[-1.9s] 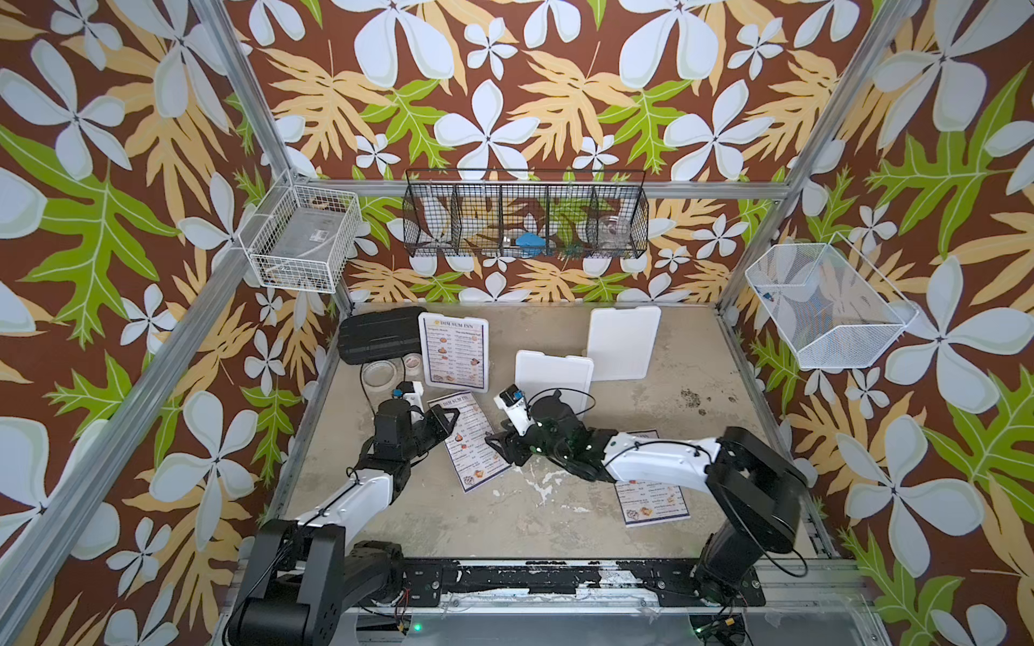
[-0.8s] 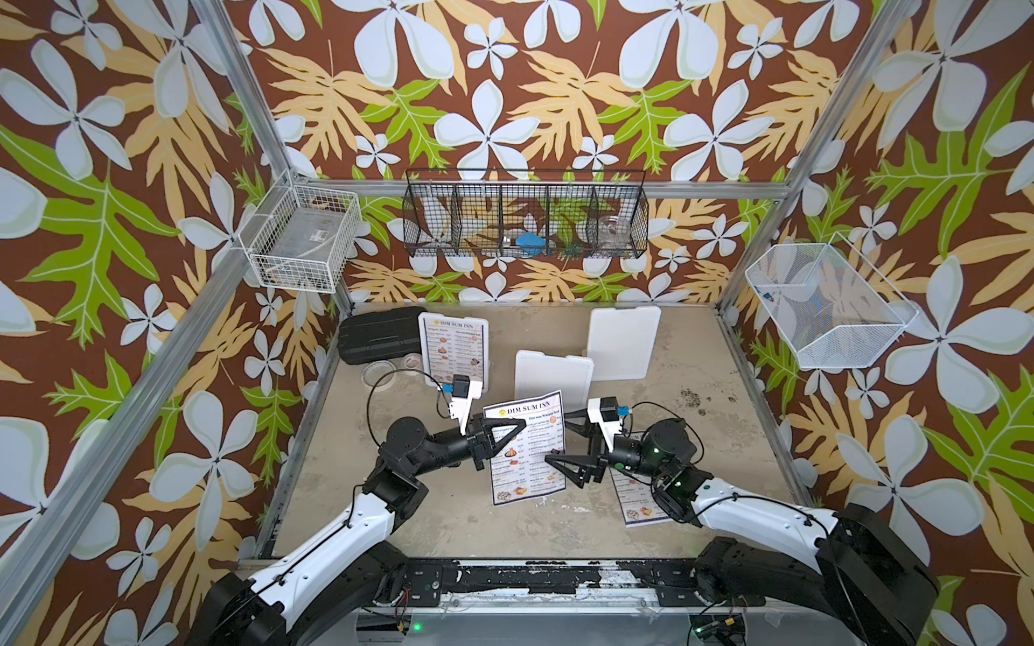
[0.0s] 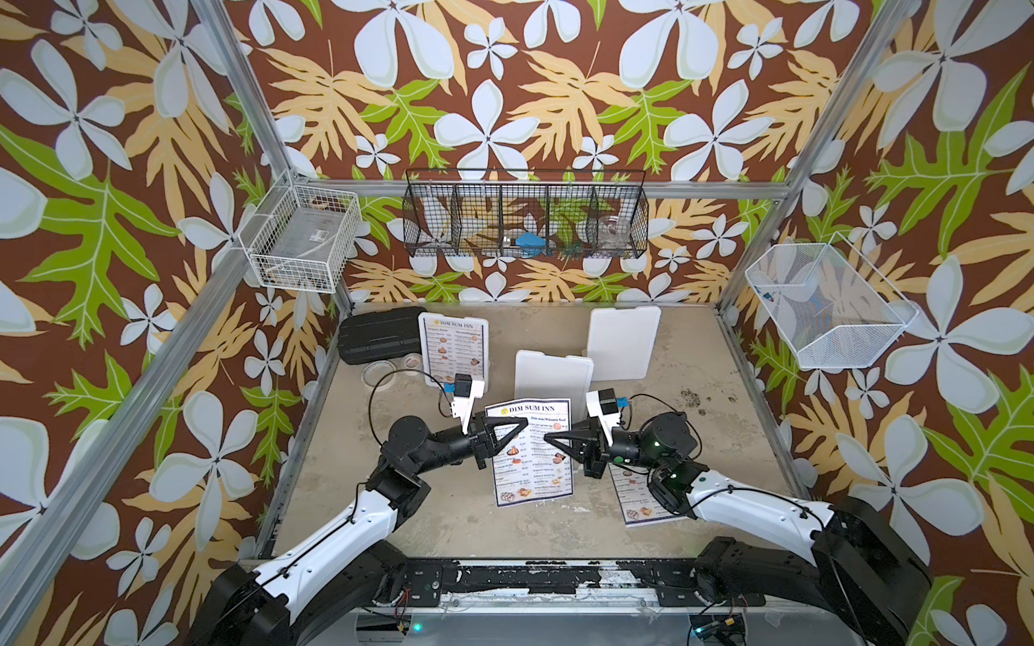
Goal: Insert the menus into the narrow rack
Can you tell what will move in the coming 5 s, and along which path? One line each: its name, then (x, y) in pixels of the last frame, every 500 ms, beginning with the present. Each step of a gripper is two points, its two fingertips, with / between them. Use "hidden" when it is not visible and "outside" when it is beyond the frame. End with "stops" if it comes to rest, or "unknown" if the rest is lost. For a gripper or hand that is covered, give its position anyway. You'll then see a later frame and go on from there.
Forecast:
printed menu sheet: (530, 452) (543, 423) (552, 415) (552, 410) (557, 402) (560, 404) (564, 395) (563, 370) (561, 355) (563, 344) (566, 343)
robot's left gripper: (526, 420)/(527, 421) (505, 418)/(519, 446) (509, 419)/(522, 444) (516, 421)/(524, 439) (520, 427)/(520, 428) (521, 425)/(522, 426) (521, 421)/(524, 427) (527, 404)/(527, 405) (523, 389)/(524, 390) (525, 375)/(525, 376) (527, 375)/(527, 376)
robot's right gripper: (545, 436)/(545, 435) (558, 415)/(558, 414) (566, 406)/(566, 405) (566, 406)/(566, 405) (572, 396)/(573, 390) (577, 408)/(578, 399) (578, 401)/(578, 400) (579, 379)/(579, 376) (592, 361)/(592, 350) (584, 346)/(581, 336) (589, 343)/(590, 333)

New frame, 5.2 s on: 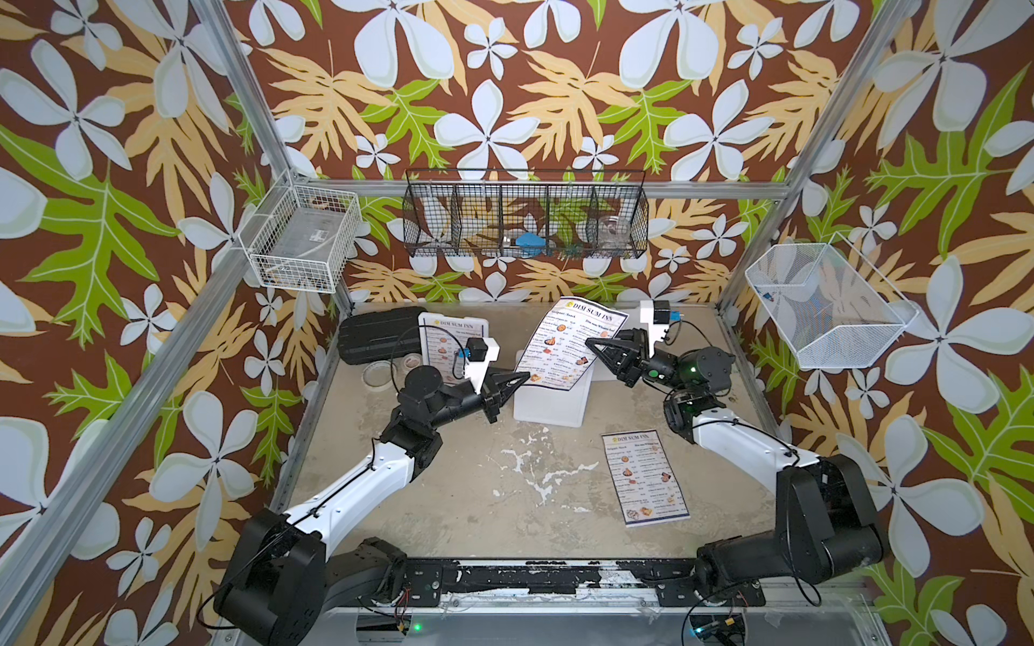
printed menu sheet: (567, 342) (566, 333) (565, 322) (566, 310) (570, 306) (569, 307) (569, 300) (567, 302) (565, 308) (566, 316) (566, 320)
robot's left gripper: (528, 373)/(529, 374) (527, 361)/(527, 362) (524, 340)/(525, 341) (529, 330)/(530, 330) (529, 328)/(531, 330) (527, 325)/(529, 328) (526, 317)/(528, 318) (526, 318)/(527, 320) (526, 320)/(528, 322) (520, 319)/(533, 330) (514, 326)/(530, 340)
robot's right gripper: (587, 341)/(588, 335) (586, 330)/(586, 329) (582, 314)/(582, 313) (581, 309)/(582, 306) (580, 309)/(581, 307) (578, 309)/(579, 308) (579, 298)/(579, 298) (575, 301)/(575, 301) (575, 308)/(576, 307) (576, 317)/(576, 316) (582, 324)/(583, 323)

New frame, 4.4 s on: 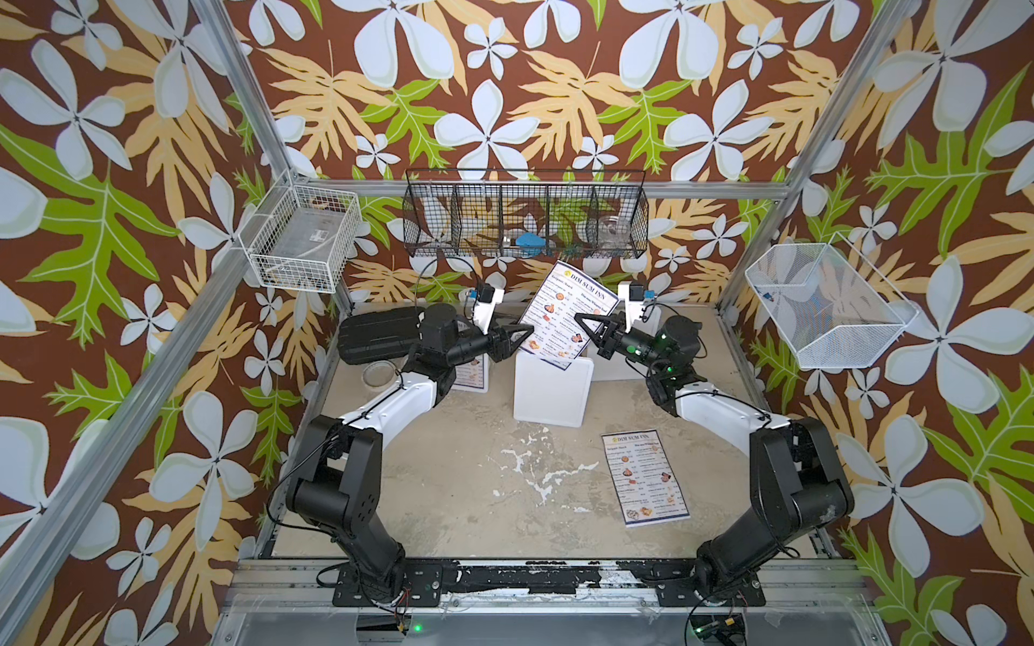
printed menu sheet: (565, 315) (566, 319) (567, 324) (567, 329) (566, 336) (565, 341) (563, 345) (562, 349) (562, 353) (560, 359) (559, 362)
robot's left gripper: (521, 318)/(533, 328) (515, 321)/(531, 335) (514, 325)/(530, 340) (505, 335)/(523, 350) (491, 342)/(513, 359) stops

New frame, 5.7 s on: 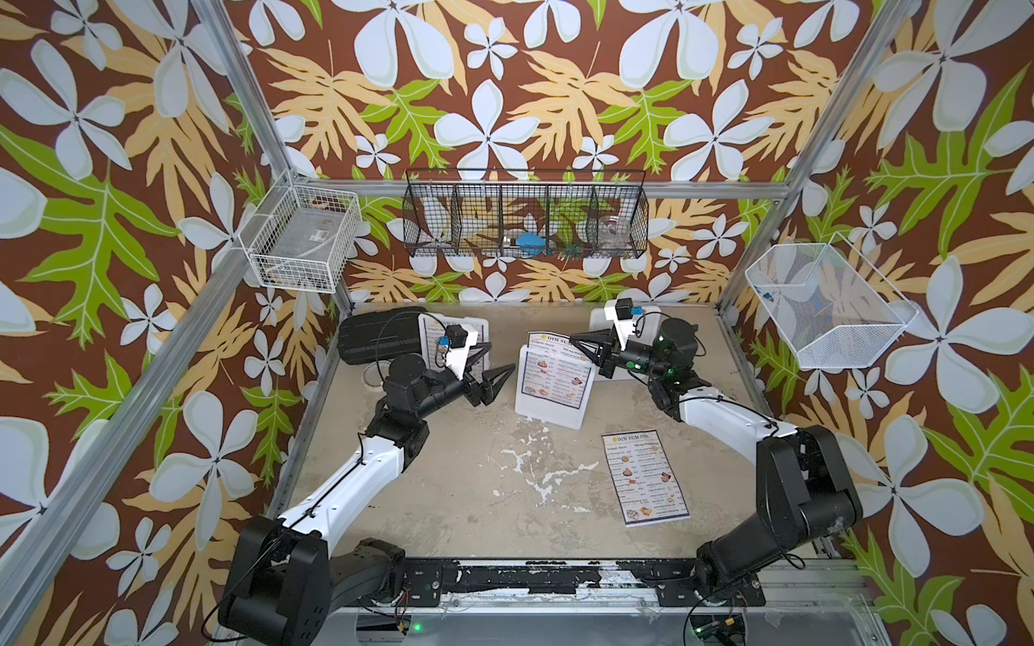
robot's left gripper: (491, 345)/(514, 366) (491, 346)/(513, 367) (491, 345)/(514, 367) (491, 345)/(514, 367) (491, 345)/(514, 367) (491, 345)/(514, 367) (492, 346)/(514, 368) (491, 359)/(512, 380) (486, 386)/(508, 402) (493, 385)/(513, 397) (500, 383)/(519, 393)
robot's right gripper: (570, 339)/(571, 338) (566, 344)/(566, 343) (567, 345)/(569, 343) (571, 324)/(579, 317) (561, 321)/(571, 317) (553, 330)/(564, 327) (550, 336)/(559, 332) (565, 335)/(587, 327) (584, 389)/(614, 381) (575, 398)/(603, 391) (564, 396)/(591, 389)

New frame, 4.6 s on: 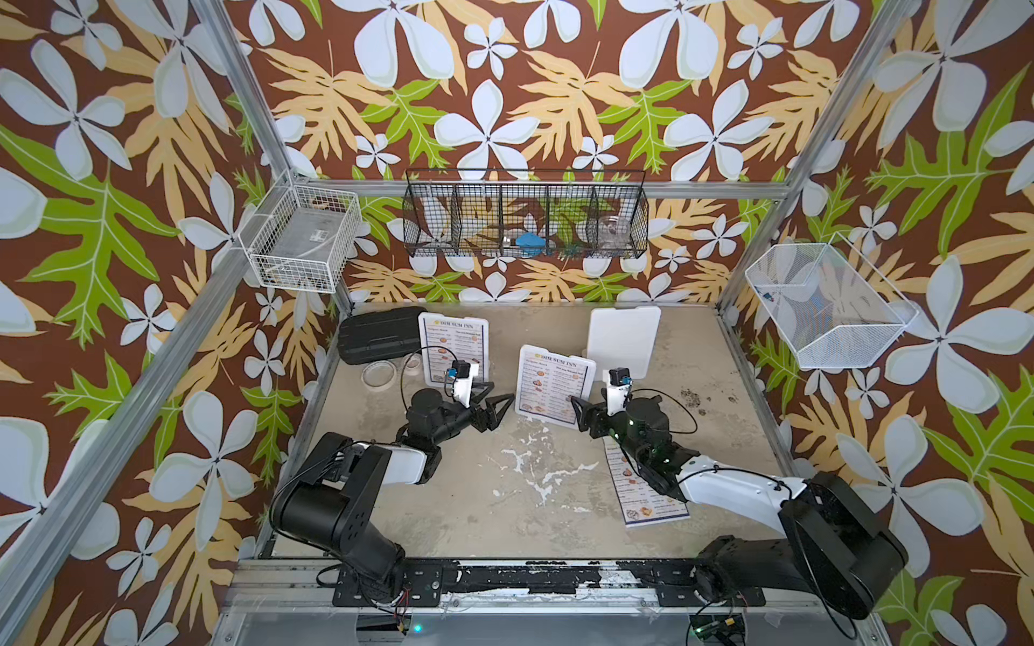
printed menu sheet: (553, 386) (550, 376) (547, 366) (545, 355) stops
white narrow menu rack: (554, 388) (551, 377) (548, 367) (545, 357) stops
robot's left gripper: (494, 385)/(514, 397) (501, 382)/(519, 391) (503, 376)/(521, 381) (504, 374)/(522, 379) (468, 384)/(495, 395) (424, 398)/(460, 400) stops
robot's right gripper: (573, 398)/(601, 391) (561, 394)/(588, 387) (555, 375)/(581, 370) (563, 376)/(589, 374) (563, 378)/(588, 375) (609, 363)/(644, 362) (646, 356)/(685, 363) (657, 338)/(685, 346) (646, 322)/(664, 327) (636, 323)/(653, 328) (631, 342)/(646, 344)

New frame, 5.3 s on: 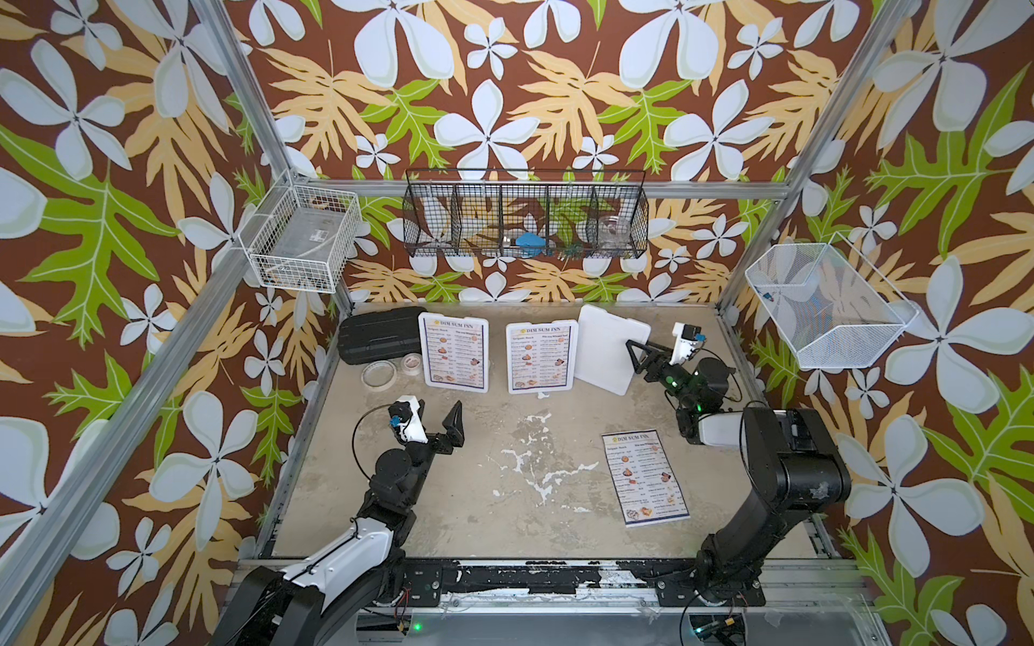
printed menu sheet: (541, 357) (541, 357) (541, 357) (541, 357) (541, 357) (541, 357) (541, 357) (539, 357) (531, 359) (522, 361) (510, 367)
white narrow menu rack: (541, 357) (541, 357) (541, 357) (541, 357) (541, 357) (541, 357) (541, 357) (540, 357) (532, 360) (523, 362) (511, 367)
empty white narrow rack: (611, 349) (611, 347) (611, 342) (612, 336) (612, 336) (611, 331) (609, 328) (610, 331) (606, 346) (603, 362) (585, 390)
robot's right gripper: (629, 342)/(644, 342) (629, 336)/(641, 337) (633, 340)/(638, 340) (640, 343)/(645, 343) (642, 353)/(653, 353) (621, 338)/(636, 338) (618, 336)/(633, 337) (622, 334)/(628, 334) (630, 343)/(634, 343) (641, 365)/(645, 364) (590, 413)/(593, 410)

